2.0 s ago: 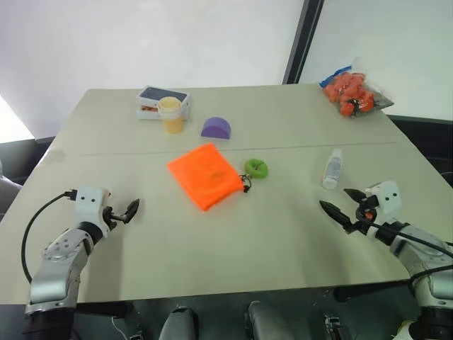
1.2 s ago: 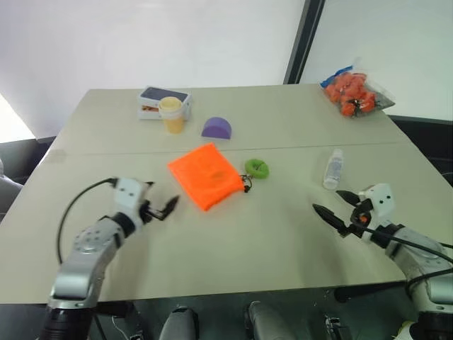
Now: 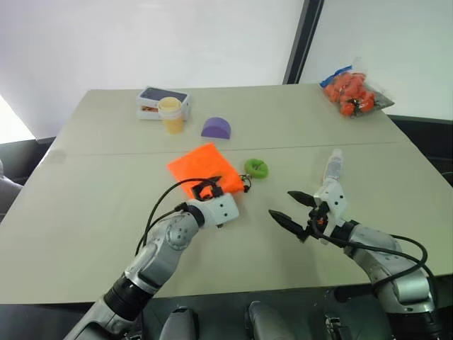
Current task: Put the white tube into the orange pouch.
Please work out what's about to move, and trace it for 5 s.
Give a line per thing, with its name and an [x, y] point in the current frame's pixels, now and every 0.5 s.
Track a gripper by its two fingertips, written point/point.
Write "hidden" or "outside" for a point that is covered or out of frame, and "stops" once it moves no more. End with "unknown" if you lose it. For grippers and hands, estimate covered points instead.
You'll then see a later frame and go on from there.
left gripper: [232, 203]/[222, 176] [223, 195]/[216, 178] [214, 187]/[210, 179] [206, 182]/[204, 180] [212, 187]/[203, 181] [215, 190]/[199, 179] [214, 188]/[202, 180] [207, 186]/[202, 183] [207, 186]/[204, 183] [204, 179]/[201, 177] [213, 175]/[211, 173]
right gripper: [268, 210]/[287, 192] [267, 210]/[285, 192] [265, 210]/[284, 192] [263, 209]/[282, 192] [261, 208]/[280, 191] [261, 208]/[280, 191] [260, 207]/[280, 190] [259, 205]/[279, 188] [258, 205]/[278, 188] [262, 198]/[283, 182] [285, 181]/[311, 169]

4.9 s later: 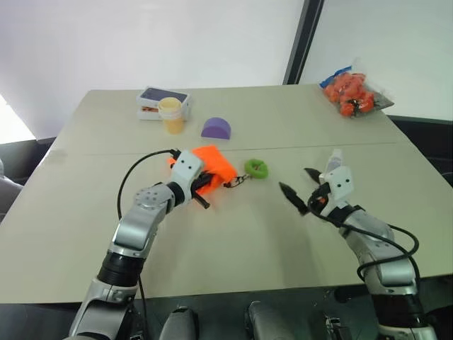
white tube: [333, 169] [333, 169] [323, 167] [303, 162] [245, 192] [227, 194] [222, 201] [222, 198] [214, 183] [206, 177] [201, 182]
left gripper: [214, 175]/[212, 173] [211, 174]/[209, 172] [209, 173]/[207, 171] [206, 173]/[204, 171] [204, 172]/[201, 170] [203, 173]/[201, 171] [199, 172]/[197, 170] [199, 169]/[197, 166] [207, 174]/[205, 173] [208, 181]/[206, 179] [204, 184]/[202, 182]
right gripper: [279, 182]/[304, 168] [310, 176]/[340, 172] [310, 174]/[334, 172] [298, 174]/[315, 170] [246, 206]/[260, 196] [228, 208]/[242, 199] [224, 214]/[238, 205] [222, 210]/[238, 202] [214, 194]/[228, 186] [210, 188]/[225, 177] [217, 193]/[234, 180]

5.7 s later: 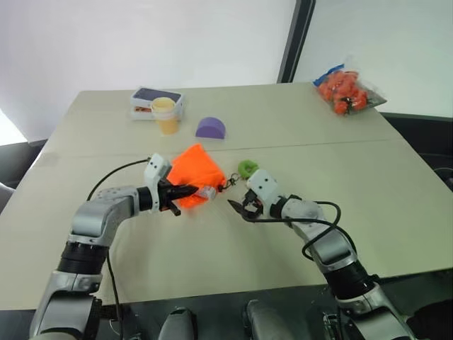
green drawstring ring: [248, 170] [249, 170] [249, 170] [248, 170] [260, 161] [273, 151] [277, 141] [272, 144] [269, 144] stops
left gripper: [199, 189]/[197, 187] [200, 191]/[198, 190] [202, 193]/[200, 191] [205, 197]/[203, 195] [206, 192]/[200, 187] [207, 187]/[197, 178] [219, 181]/[206, 166] [241, 184]/[224, 160] [249, 190]/[231, 166] [248, 187]/[232, 168] [243, 183]/[235, 173]
right gripper: [227, 200]/[248, 183] [230, 197]/[245, 185] [230, 198]/[241, 189] [237, 198]/[246, 187] [253, 180]/[261, 171] [270, 162]/[276, 156] [275, 150]/[282, 146] [270, 153]/[277, 149] [268, 152]/[275, 149] stops

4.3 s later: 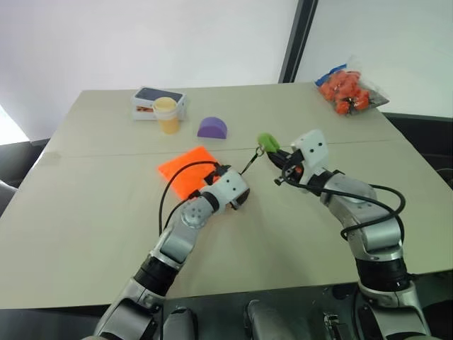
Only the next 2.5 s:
green drawstring ring: [268, 143] [268, 145] [268, 147] [271, 153] [274, 164] [276, 181]
left gripper: [250, 188]/[231, 166] [245, 184]/[234, 171] [240, 180]/[236, 175] [236, 187]/[230, 180] [235, 202]/[223, 188] [231, 208]/[214, 188]
right gripper: [267, 152]/[274, 148] [267, 154]/[274, 150] [266, 155]/[273, 151] [270, 161]/[280, 156] [273, 170]/[288, 163] [272, 186]/[292, 174]

